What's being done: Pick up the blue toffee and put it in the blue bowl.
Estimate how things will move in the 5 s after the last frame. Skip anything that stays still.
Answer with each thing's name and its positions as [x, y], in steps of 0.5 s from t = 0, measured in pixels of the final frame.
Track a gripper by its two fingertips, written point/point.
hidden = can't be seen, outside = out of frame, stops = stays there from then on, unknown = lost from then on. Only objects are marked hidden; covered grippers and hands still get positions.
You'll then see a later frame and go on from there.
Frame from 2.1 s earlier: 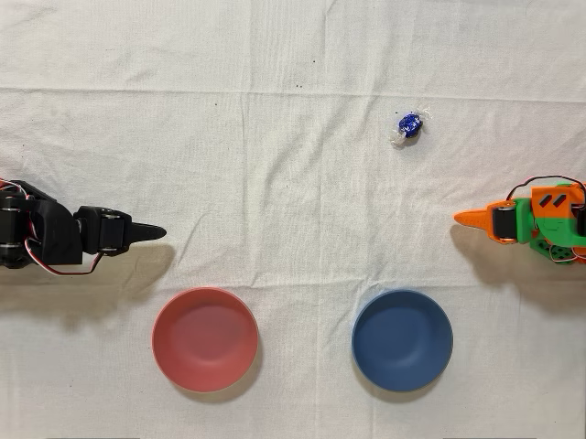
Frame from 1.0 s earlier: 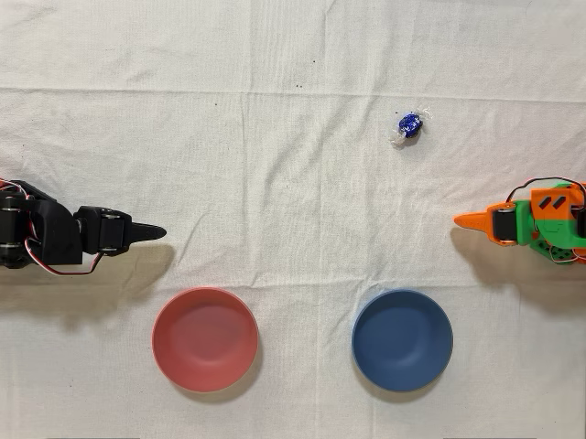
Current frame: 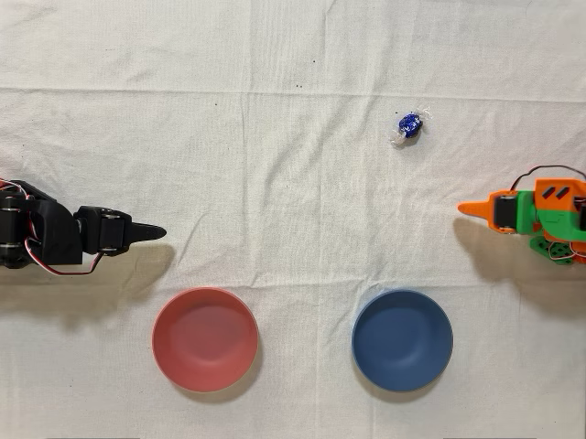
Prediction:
blue wrapped toffee: [410, 125] [410, 125] [410, 125] [410, 125] [410, 126] [410, 126] [409, 126] [405, 125] [403, 125] [410, 131] [418, 151]
gripper: [458, 207]/[458, 207] [454, 166]/[454, 166] [447, 150]/[447, 150] [450, 130]/[441, 119] [436, 137]/[415, 114] [425, 136]/[404, 114] [416, 133]/[395, 112] [411, 129]/[395, 113] [408, 130]/[396, 119] [411, 131]/[400, 121] [425, 149]/[412, 140]

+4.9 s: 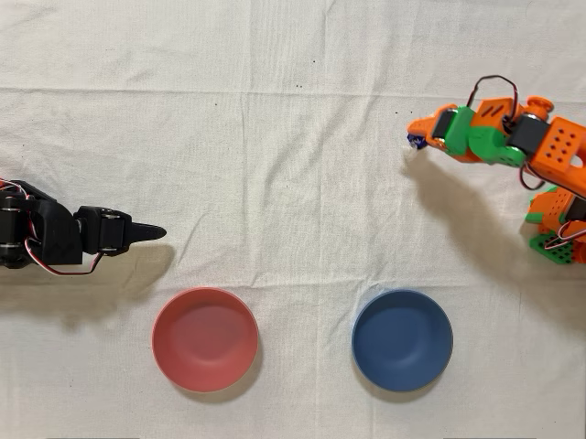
blue wrapped toffee: [418, 137] [419, 207] [416, 329] [410, 363] [400, 345] [386, 337] [376, 338] stops
gripper: [422, 141]/[410, 133] [424, 211]/[410, 209] [419, 320]/[408, 329] [414, 358]/[402, 368] [404, 337]/[392, 346] [405, 336]/[388, 348] [407, 330]/[378, 350] [420, 272]/[420, 272] [476, 207]/[476, 207] [482, 216]/[482, 216] [445, 209]/[445, 209]

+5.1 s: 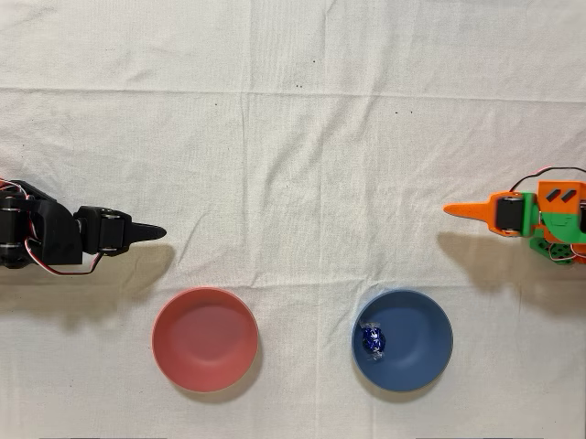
gripper: [443, 210]/[443, 210] [454, 215]/[454, 215] [454, 224]/[454, 224] stops

